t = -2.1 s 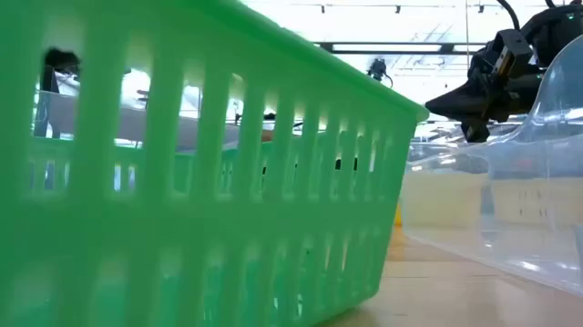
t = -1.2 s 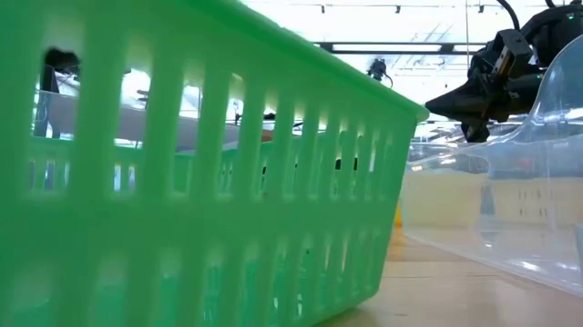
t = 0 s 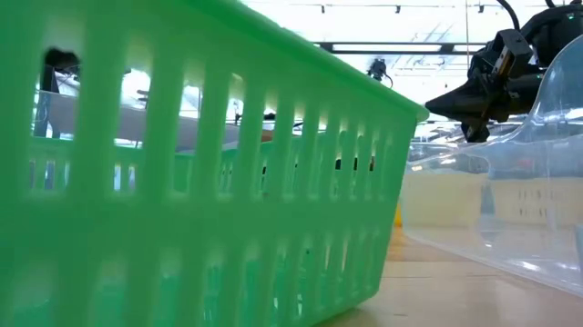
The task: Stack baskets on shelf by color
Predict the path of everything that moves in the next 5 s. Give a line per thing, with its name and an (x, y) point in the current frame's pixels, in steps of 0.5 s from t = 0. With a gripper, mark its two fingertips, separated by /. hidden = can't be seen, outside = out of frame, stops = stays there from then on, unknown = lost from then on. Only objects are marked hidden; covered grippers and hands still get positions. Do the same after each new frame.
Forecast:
robot's left gripper: (159, 25)/(157, 23) (161, 28)/(159, 26) (160, 19)/(158, 17) outside outside outside outside outside outside outside outside
robot's right gripper: (424, 107)/(424, 108) (424, 107)/(424, 108) (421, 94)/(421, 95) (397, 13)/(397, 15) outside outside outside outside (401, 12)/(411, 35) (449, 12)/(456, 38) (476, 0)/(478, 28)

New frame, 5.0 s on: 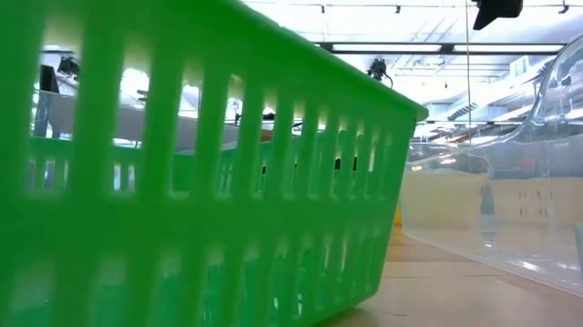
green slotted basket: (317, 198) (317, 198) (317, 198) (317, 198) (315, 185) (313, 172) (312, 159) (296, 43) (254, 14) (231, 16) (189, 38)
robot's left gripper: outside outside (328, 97)/(342, 82) (326, 145)/(341, 142) (329, 168)/(345, 167) (333, 179)/(334, 179) (354, 95)/(355, 94) (315, 10)/(316, 9) outside outside (208, 19)/(209, 18)
robot's right gripper: (476, 0)/(478, 28) (478, 2)/(482, 28) (490, 3)/(494, 29) outside/(505, 24) outside/(508, 23) outside/(507, 23) outside/(506, 24) (501, 1)/(503, 25) (500, 2)/(502, 26) (498, 5)/(500, 27) (495, 7)/(499, 29)

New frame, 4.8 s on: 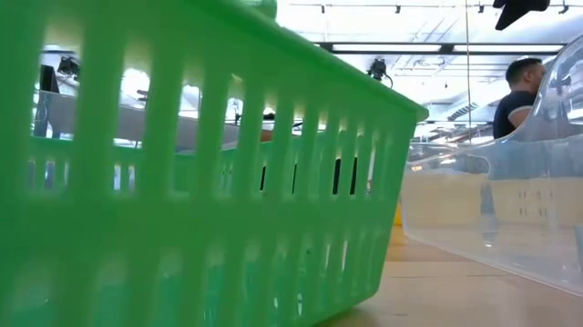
green slotted basket: (214, 23) (150, 62) (126, 77) (115, 85) stops
robot's left gripper: outside (171, 37)/(171, 36) (139, 55)/(140, 54) (128, 70)/(129, 69) (129, 70)/(129, 69) (126, 66)/(126, 64) (121, 58)/(121, 56) outside outside outside outside
robot's right gripper: (496, 7)/(499, 28) (492, 11)/(497, 30) (490, 13)/(496, 31) (489, 13)/(496, 31) (489, 13)/(497, 31) (489, 13)/(497, 31) (483, 11)/(493, 30) (485, 10)/(494, 29) (495, 2)/(499, 26) outside/(506, 20) outside/(529, 0)

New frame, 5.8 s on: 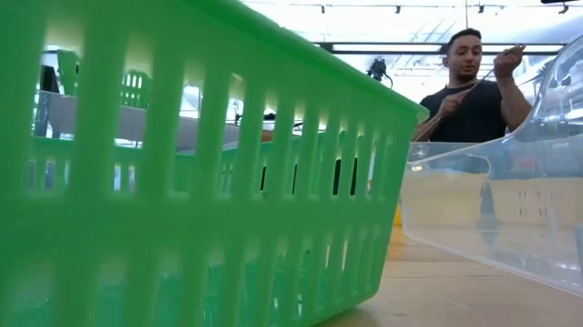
yellow slotted basket: hidden hidden (100, 44) (226, 6) (250, 14) (238, 40) (214, 86) (212, 95) stops
robot's left gripper: outside outside outside outside outside (261, 35)/(262, 35) (229, 91)/(230, 91) (226, 91)/(226, 91) (225, 92)/(225, 92) stops
robot's right gripper: outside outside outside/(505, 3) outside/(500, 8) outside/(501, 10) outside/(502, 10) outside/(509, 14) outside/(509, 15) stops

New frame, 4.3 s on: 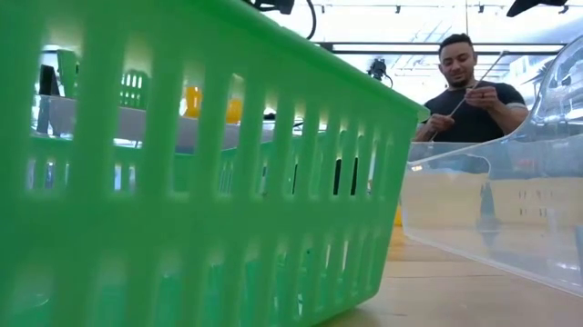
robot's left gripper: (223, 92)/(225, 92) (221, 93)/(227, 92) (223, 92)/(224, 92) (221, 82)/(223, 82) (220, 73)/(222, 72) (230, 10)/(231, 6) outside (94, 41)/outside (81, 107)/outside (73, 183)/(6, 178) (161, 139)/(159, 139)
robot's right gripper: outside/(509, 15) outside/(509, 15) outside/(515, 18) outside/(516, 17) outside/(519, 15) outside/(512, 14) outside/(521, 5) outside outside outside outside

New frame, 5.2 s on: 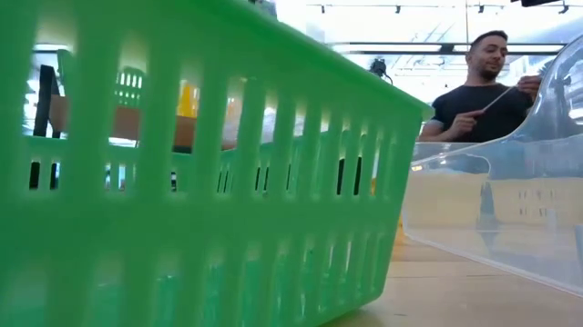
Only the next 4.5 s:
yellow slotted basket: (212, 98) (212, 98) (212, 98) (212, 98) (206, 97) (198, 96) (189, 95) stops
robot's left gripper: (244, 71)/(243, 71) (317, 1)/(318, 1) (294, 47)/(294, 47) (281, 73)/(281, 73) (282, 76)/(284, 75) (276, 79)/(279, 78) (272, 80)/(277, 78) (290, 21)/(296, 14) (285, 44)/(290, 38) (295, 67)/(299, 63)
robot's right gripper: outside outside/(512, 1) outside/(511, 2) stops

